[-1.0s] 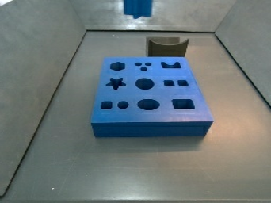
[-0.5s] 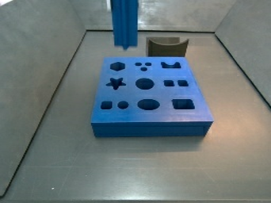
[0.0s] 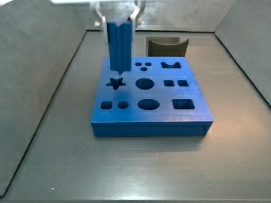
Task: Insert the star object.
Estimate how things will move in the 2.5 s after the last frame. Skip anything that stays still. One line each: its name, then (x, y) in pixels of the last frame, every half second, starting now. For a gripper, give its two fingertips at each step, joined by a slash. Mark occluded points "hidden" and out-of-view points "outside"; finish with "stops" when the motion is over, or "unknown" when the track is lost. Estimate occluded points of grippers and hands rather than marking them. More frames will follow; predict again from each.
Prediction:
blue star peg: (120, 47) (116, 59) (116, 62) (116, 68) (115, 75) (115, 80)
gripper: (107, 43)/(133, 42) (103, 56)/(128, 56) (103, 60)/(128, 59) (104, 66)/(127, 64) (104, 72)/(127, 70) (104, 78)/(126, 76)

